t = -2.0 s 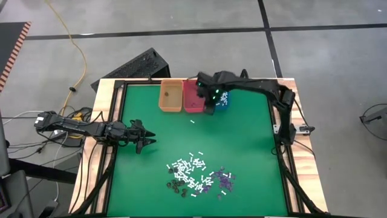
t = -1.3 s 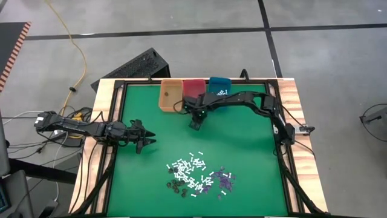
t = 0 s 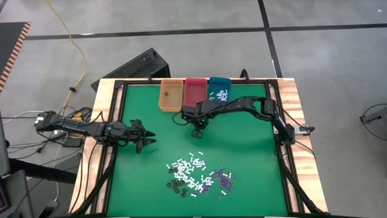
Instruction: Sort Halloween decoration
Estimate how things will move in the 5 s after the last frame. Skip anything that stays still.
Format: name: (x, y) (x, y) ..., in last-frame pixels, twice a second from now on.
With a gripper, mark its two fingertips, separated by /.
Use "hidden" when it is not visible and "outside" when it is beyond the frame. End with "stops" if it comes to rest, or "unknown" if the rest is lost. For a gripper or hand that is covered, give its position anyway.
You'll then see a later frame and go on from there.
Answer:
robot's right gripper: (200, 126)/(200, 126) (211, 113)/(211, 113) (220, 93)/(222, 91) (207, 113)/(208, 110) (200, 148)/(201, 144) (200, 153)/(201, 148) (203, 155)/(204, 151) (204, 153)/(204, 152) (205, 141)/(205, 140) (216, 102)/(217, 101) (218, 97)/(222, 94)

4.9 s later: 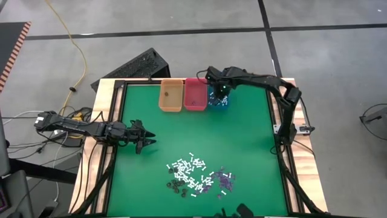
robot's right gripper: (219, 97)/(222, 95) (209, 110)/(211, 105) (190, 143)/(192, 137) (191, 152)/(193, 146) (191, 157)/(193, 152) (204, 147)/(205, 143) (219, 128)/(221, 123) (219, 121)/(221, 118) (226, 117)/(228, 114) (228, 114)/(231, 111) (225, 115)/(228, 110)

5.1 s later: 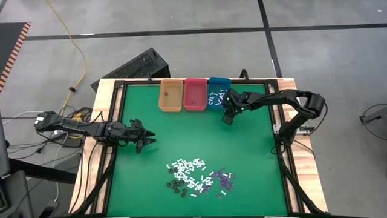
small white bone: (197, 160) (197, 160) (197, 160) (197, 160) (197, 160) (197, 160) (197, 160) hidden hidden hidden (196, 152)
robot's right gripper: (224, 115)/(227, 110) (227, 115)/(227, 115) (227, 114)/(227, 114) (221, 98)/(222, 97) (213, 106)/(215, 103) (205, 141)/(206, 136) (193, 157)/(193, 152) (198, 162)/(198, 156) (198, 159)/(198, 155) (198, 157)/(198, 157) (197, 146)/(197, 146)

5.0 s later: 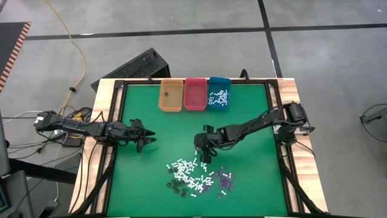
small white bone: (196, 152) hidden hidden hidden hidden (242, 153) hidden hidden hidden hidden hidden
robot's right gripper: (197, 146)/(197, 146) (194, 153)/(194, 147) (195, 154)/(197, 149) (195, 153)/(198, 148) (198, 155)/(200, 150) (232, 148)/(236, 144) (254, 151)/(261, 149) (258, 149)/(264, 147) (265, 145)/(266, 145) (276, 141)/(276, 141) (275, 139)/(275, 139)

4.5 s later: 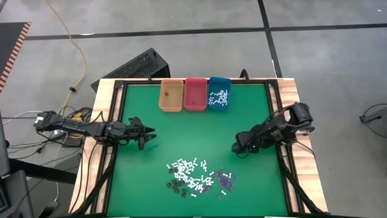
robot's left gripper: (155, 131)/(156, 135) (155, 131)/(156, 135) (155, 130)/(156, 134) (157, 133)/(157, 136) (167, 128)/(167, 128) (173, 130)/(173, 130) stops
robot's right gripper: (276, 141)/(276, 141) (275, 139)/(275, 139) (271, 139)/(271, 139) (259, 133)/(259, 133) (258, 127)/(259, 127) (263, 125)/(263, 125) (271, 136)/(272, 136) (275, 143)/(275, 143) (268, 135)/(268, 135) (273, 138)/(273, 137) (275, 144)/(275, 144)

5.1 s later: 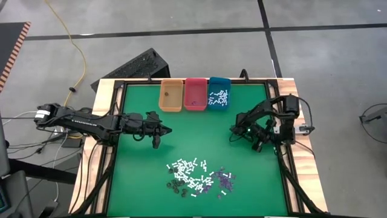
robot's right gripper: (274, 146)/(275, 146) (272, 150)/(272, 150) (271, 147)/(271, 147) (272, 148)/(272, 148) (269, 153)/(269, 153) (272, 147)/(272, 147) (276, 148)/(276, 148) (276, 146)/(276, 146) (273, 150)/(273, 150) (256, 151)/(256, 151) (256, 152)/(258, 151)

